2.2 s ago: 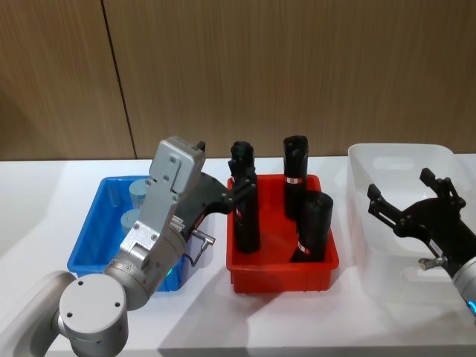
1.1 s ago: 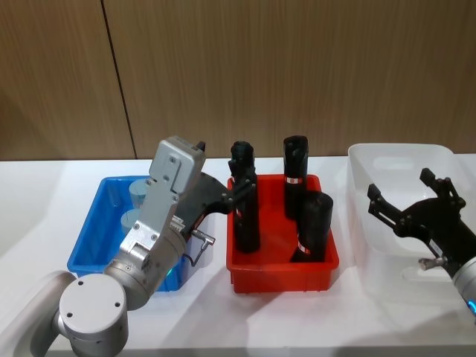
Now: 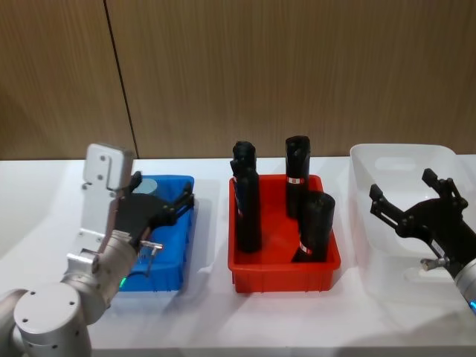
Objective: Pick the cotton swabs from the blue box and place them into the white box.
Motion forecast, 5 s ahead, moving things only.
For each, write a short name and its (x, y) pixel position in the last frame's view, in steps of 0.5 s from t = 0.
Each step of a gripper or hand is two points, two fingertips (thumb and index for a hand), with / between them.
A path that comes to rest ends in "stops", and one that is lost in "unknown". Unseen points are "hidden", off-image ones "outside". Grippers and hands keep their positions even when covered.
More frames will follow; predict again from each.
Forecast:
clear cotton swab jar with blue lid: (138, 234) (138, 234) (138, 234) (138, 234) (138, 234) (138, 234) (140, 234) (141, 222) (143, 208) (157, 197) (185, 196)
robot's left gripper: (140, 176)/(188, 186) (108, 199)/(155, 204) (103, 218)/(148, 220) (106, 220)/(149, 220) (113, 220)/(154, 219) (122, 220)/(162, 222) (125, 223)/(157, 225) (123, 219)/(151, 221) (124, 198)/(152, 202) (141, 183)/(170, 192) (170, 180)/(196, 194)

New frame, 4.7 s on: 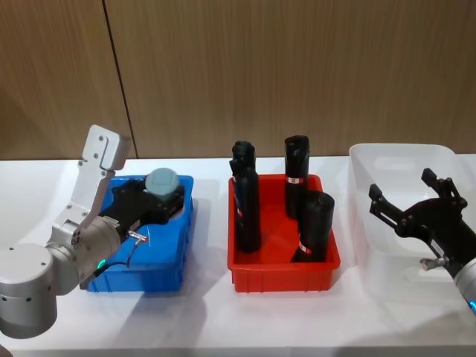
clear cotton swab jar with blue lid: (166, 194) (198, 198) (232, 214) (254, 223) (262, 226) (264, 227) stops
robot's left gripper: (151, 180)/(179, 191) (184, 183)/(209, 198) (223, 195)/(244, 215) (249, 203)/(267, 226) (257, 206)/(274, 230) stops
robot's right gripper: (373, 190)/(424, 175) (373, 190)/(424, 175) (373, 190)/(424, 175) (373, 190)/(424, 175) (373, 190)/(424, 175) (367, 189)/(415, 172) (343, 198)/(387, 175) (322, 220)/(358, 189) (310, 242)/(341, 208) (298, 256)/(325, 220) (283, 260)/(309, 224)

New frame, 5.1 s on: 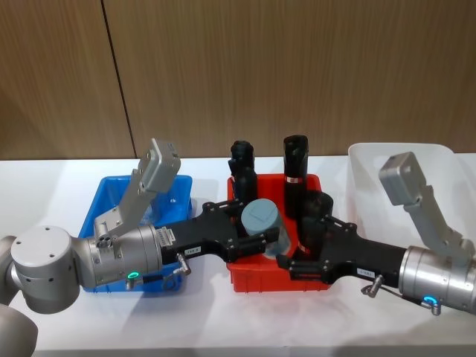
clear cotton swab jar with blue lid: (266, 228) (266, 228) (268, 228) (268, 228) (278, 223) (289, 327) stops
robot's left gripper: (260, 207)/(277, 231) (260, 207)/(277, 231) (260, 207)/(277, 231) (260, 207)/(277, 231) (259, 205)/(278, 233) (255, 201)/(280, 238) (255, 201)/(280, 238) (255, 201)/(280, 238) (253, 198)/(280, 234) (246, 186)/(278, 220) (237, 174)/(274, 205)
robot's right gripper: (280, 260)/(306, 224) (268, 260)/(293, 224) (261, 259)/(286, 223) (260, 254)/(283, 221) (264, 244)/(283, 220) (265, 243)/(284, 218) (273, 233)/(293, 210) (278, 227)/(299, 204) (286, 222)/(308, 199) (310, 209)/(343, 187) (345, 197)/(390, 177)

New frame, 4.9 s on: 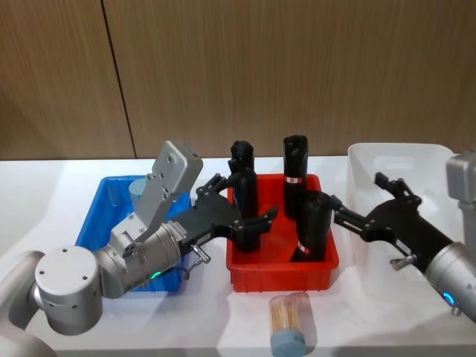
clear cotton swab jar with blue lid: (286, 327) (288, 327) (289, 327) hidden hidden (115, 184) hidden (140, 234) stops
human hand: outside outside (175, 350)/(187, 316) (214, 189)/(233, 176) (254, 29)/(278, 35) (119, 204)/(135, 189) (138, 234)/(154, 216) outside outside outside outside
robot's left gripper: (239, 176)/(275, 208) (227, 164)/(267, 193) (211, 151)/(256, 177) (204, 146)/(251, 170) stops
robot's right gripper: (336, 200)/(380, 179) (371, 190)/(421, 175) stops

